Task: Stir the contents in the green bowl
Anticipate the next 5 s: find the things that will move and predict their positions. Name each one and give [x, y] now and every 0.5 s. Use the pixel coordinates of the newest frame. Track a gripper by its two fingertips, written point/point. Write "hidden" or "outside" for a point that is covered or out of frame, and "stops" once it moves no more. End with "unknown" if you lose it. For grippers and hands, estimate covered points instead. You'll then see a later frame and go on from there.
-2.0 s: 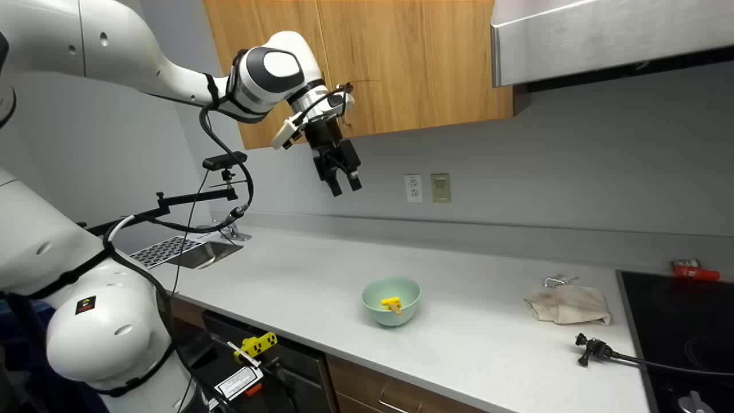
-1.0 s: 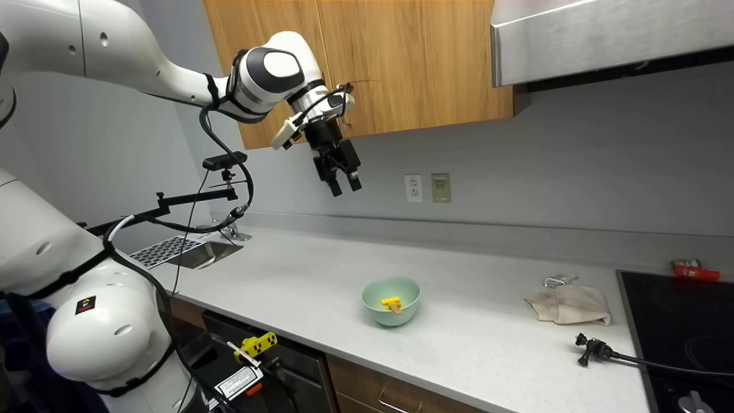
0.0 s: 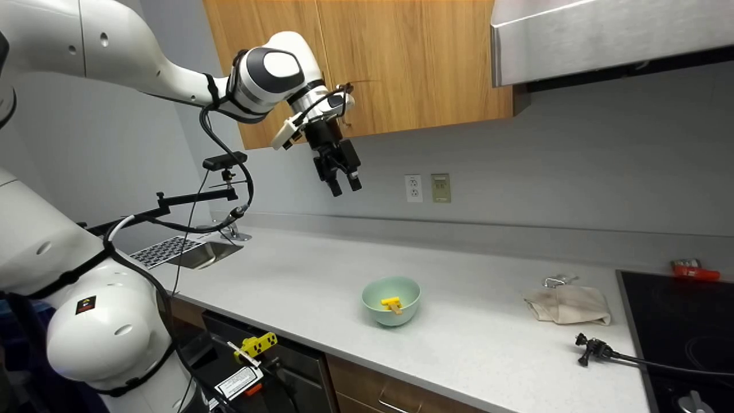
gripper: [358, 189]/[340, 195] [361, 194]/[342, 200] [374, 218]/[353, 220] [379, 246]/[356, 247] [380, 250]/[357, 250] [393, 255]/[365, 259] [410, 262]/[377, 269] [409, 265]/[376, 272] [411, 276]/[377, 287] [422, 287]/[390, 303] [422, 291]/[390, 306]

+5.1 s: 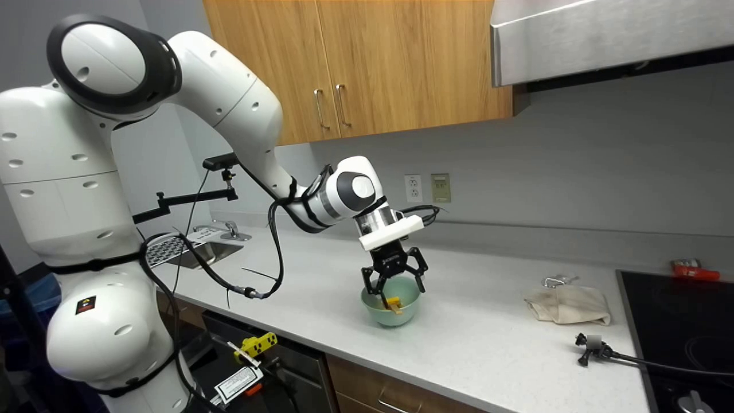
wooden-handled spatula: [395, 309] [395, 309] [395, 309] [395, 309] [397, 305] [404, 288] [400, 283] [408, 285] [414, 276] [419, 275] [412, 282]
gripper: [422, 291]/[389, 306] [420, 296]/[386, 310] [415, 306]/[385, 317] [408, 316]/[398, 320] [414, 311]/[408, 314] [423, 281]/[417, 285] [416, 283]/[411, 287] [426, 278]/[421, 283] [433, 262]/[430, 267] [438, 258]/[436, 264] [431, 268]/[428, 274]

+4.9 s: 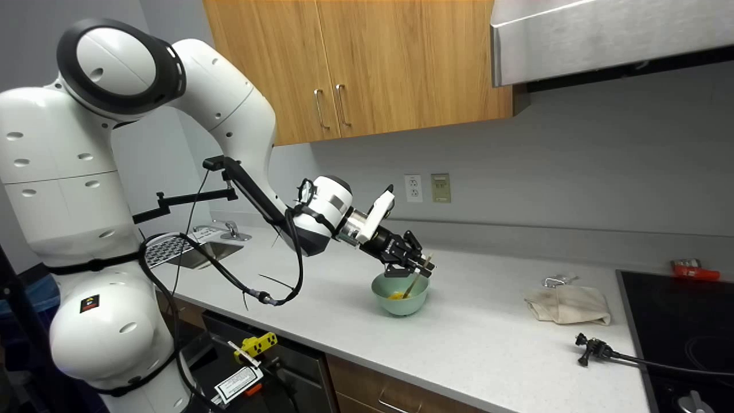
gripper: [432, 267]/[430, 273] [427, 271]/[425, 276] [427, 264]/[425, 269] [431, 255]/[429, 260] [432, 257]/[430, 263] [433, 257]/[432, 263] [437, 262]/[437, 268] [433, 273]/[431, 279] [430, 279]/[427, 284] [424, 283]/[421, 288] [421, 279]/[417, 284]

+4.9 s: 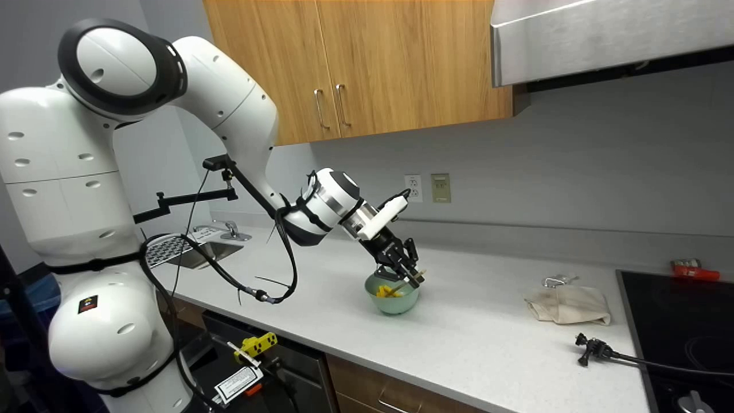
wooden-handled spatula: [400, 286] [402, 278] [411, 274] [412, 284] [409, 287] [402, 289] [401, 280] [408, 274] [411, 277] [412, 284] [408, 287]
gripper: [422, 280]/[418, 285] [425, 271]/[421, 276] [434, 263]/[431, 268] [431, 271]/[428, 277] [425, 282]/[422, 287] [421, 285]/[417, 290] [423, 275]/[419, 280] [433, 264]/[429, 269] [434, 266]/[431, 271] [432, 275]/[429, 280] [427, 280]/[424, 285]

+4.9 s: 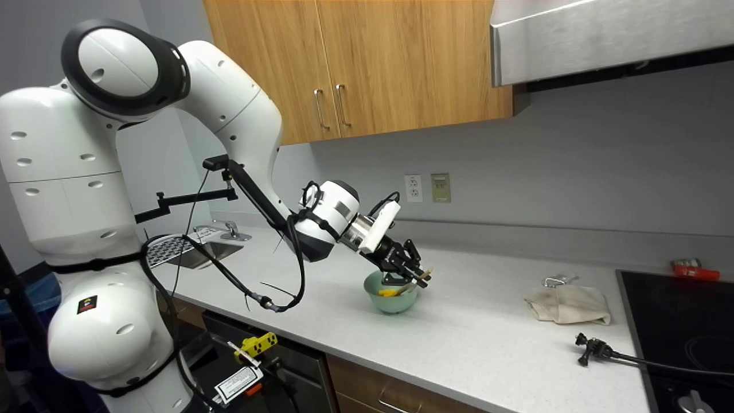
wooden-handled spatula: [409, 287] [404, 286] [406, 280] [412, 277] [409, 284] [401, 289] [393, 287] stops
gripper: [428, 278]/[425, 284] [426, 280]/[422, 285] [429, 273]/[426, 278] [435, 267]/[433, 272] [429, 278]/[426, 283] [421, 287]/[417, 292] [412, 288]/[408, 292] [413, 281]/[408, 285] [416, 276]/[412, 281] [417, 280]/[412, 285] [416, 283]/[412, 287]

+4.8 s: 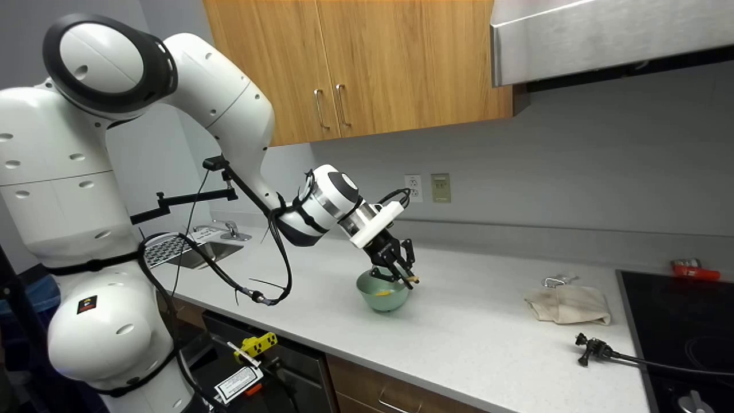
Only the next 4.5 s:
gripper: [417, 282]/[412, 286] [414, 289]/[409, 294] [416, 291]/[400, 304] [420, 280]/[390, 298] [412, 264]/[378, 275] [401, 237]/[366, 243] [379, 221]/[347, 226] [373, 220]/[341, 225] stops

